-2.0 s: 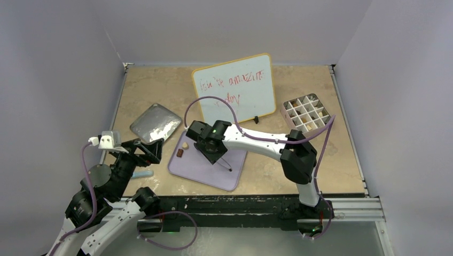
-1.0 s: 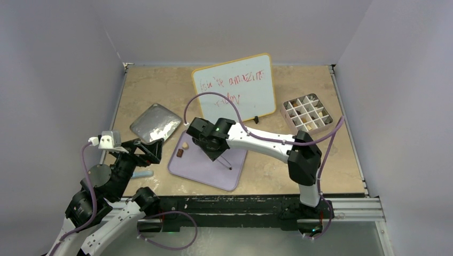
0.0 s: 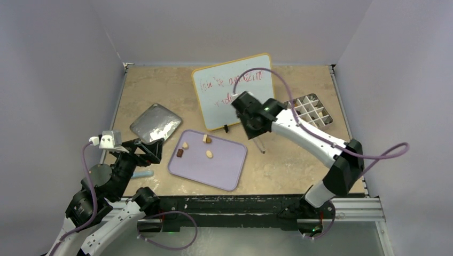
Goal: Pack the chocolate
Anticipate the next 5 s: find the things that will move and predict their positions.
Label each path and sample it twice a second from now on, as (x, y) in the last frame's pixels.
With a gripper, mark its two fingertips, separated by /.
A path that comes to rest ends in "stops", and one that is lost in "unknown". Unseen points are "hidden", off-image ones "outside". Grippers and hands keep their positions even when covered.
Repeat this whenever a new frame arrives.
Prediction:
metal tongs with black tips: (251, 134) (277, 123) (298, 115) (301, 111) (291, 109) (263, 123) (224, 147) (203, 156) (203, 155) (203, 155) (207, 157)
robot's right gripper: (251, 135)/(255, 133) (300, 116)/(304, 116) (304, 116)/(308, 116) (302, 113)/(308, 114) (298, 111)/(305, 111) (257, 127)/(263, 125) (223, 153)/(228, 149) (205, 159)/(209, 154) (203, 160)/(208, 155) (205, 159)/(208, 155) (212, 161)/(215, 157)

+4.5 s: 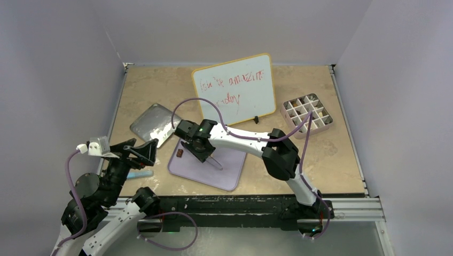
metal tongs with black tips: (202, 155) (206, 157) (211, 158) (215, 156) (220, 155) (225, 154) (226, 152) (225, 152) (225, 152) (233, 148) (262, 135)
robot's right gripper: (204, 159)/(208, 155) (211, 161)/(215, 157) (212, 162)/(215, 159) (214, 160)/(218, 156) (222, 157)/(226, 152) (226, 158)/(231, 153) (227, 156)/(231, 151) (227, 157)/(231, 153) (225, 157)/(228, 153) (229, 154)/(232, 151) (256, 130)/(260, 129)

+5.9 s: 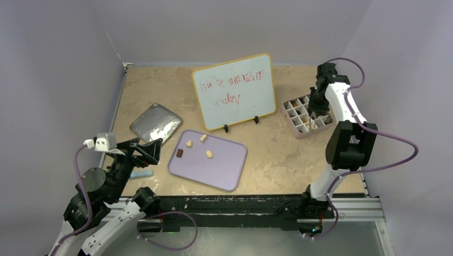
metal tongs with black tips: (312, 112) (312, 112) (312, 111) (297, 121) (277, 136) (271, 150) (267, 161) stops
robot's left gripper: (139, 137)/(161, 138) (140, 137)/(161, 138) (140, 137)/(162, 138) (142, 136)/(164, 137) (145, 136)/(167, 137) (147, 136)/(170, 136) (150, 135)/(173, 135) (159, 134)/(184, 134) (158, 127)/(180, 125) (161, 119)/(178, 118) (169, 122)/(182, 122)
robot's right gripper: (310, 115)/(315, 115) (310, 112)/(314, 112) (310, 112)/(316, 113) (305, 112)/(310, 112) (275, 140)/(281, 140) (265, 162)/(270, 162) (263, 166)/(271, 166) (256, 159)/(276, 157) (257, 152)/(276, 148) (258, 147)/(276, 141) (258, 147)/(277, 140)

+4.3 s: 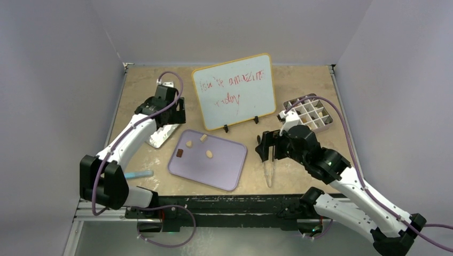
silver tin lid: (156, 124) (156, 125) (156, 126) (156, 129) (157, 132) (162, 126) (168, 118) (173, 123) stops
robot's left gripper: (161, 121)/(180, 120) (166, 120)/(180, 120) (172, 123)/(182, 123) (177, 124)/(180, 124) (177, 121)/(178, 121) (170, 108)/(170, 108) (164, 102)/(165, 102) (168, 108)/(172, 107) (185, 119)/(190, 118) (191, 122)/(196, 122) (193, 121)/(197, 122)
robot's right gripper: (256, 148)/(275, 142) (259, 147)/(277, 140) (258, 148)/(276, 141) (259, 149)/(277, 142) (259, 150)/(278, 143) (251, 149)/(268, 144) (223, 136)/(234, 133) (202, 127)/(213, 122) (217, 128)/(229, 121) (220, 127)/(233, 119) (221, 129)/(234, 121)

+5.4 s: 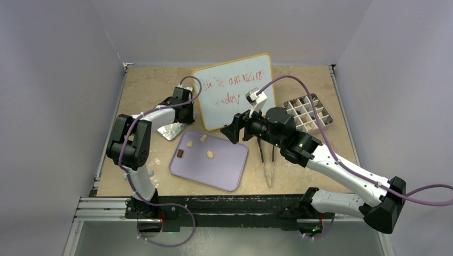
silver tin lid: (170, 122) (162, 127) (161, 129) (160, 132) (161, 134) (167, 138) stops
robot's left gripper: (190, 121)/(192, 121) (180, 120)/(182, 120) (180, 118)/(180, 118) (174, 116)/(175, 116) (171, 113)/(172, 113) (174, 115)/(174, 115) (174, 118)/(176, 118) (160, 126)/(165, 123) (143, 137)/(151, 128) (145, 138)/(153, 129) (148, 137)/(154, 130)
robot's right gripper: (221, 129)/(234, 121) (226, 128)/(239, 119) (228, 128)/(242, 120) (222, 130)/(234, 125) (199, 130)/(211, 127) (179, 134)/(188, 132) (178, 139)/(187, 137) (182, 139)/(193, 138) (182, 142)/(195, 141) (182, 137)/(194, 137) (177, 135)/(189, 135)

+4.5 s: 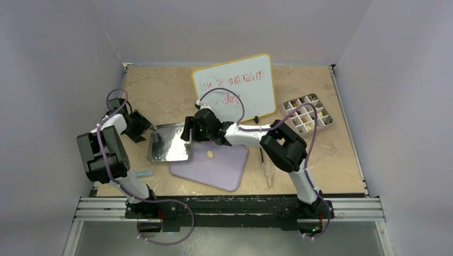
silver tin lid: (171, 142) (169, 141) (167, 138) (165, 137) (165, 136) (167, 130) (192, 120) (217, 106) (246, 97) (284, 92) (301, 95)
robot's left gripper: (145, 138)/(153, 129) (148, 137)/(154, 130) (149, 135)/(153, 131) (150, 135)/(153, 131) (146, 128)/(149, 124) (139, 118)/(146, 110) (151, 120)/(165, 112) (162, 127)/(175, 122) (168, 129)/(179, 124) (180, 127)/(195, 125) (162, 124)/(182, 124)
robot's right gripper: (182, 137)/(194, 137) (177, 135)/(189, 135) (170, 130)/(179, 130) (170, 128)/(174, 128) (172, 126)/(174, 126) (176, 121)/(177, 121) (202, 111)/(203, 112) (232, 98)/(233, 99) (260, 86)/(262, 87) (296, 84)/(298, 85) (306, 90)/(308, 90)

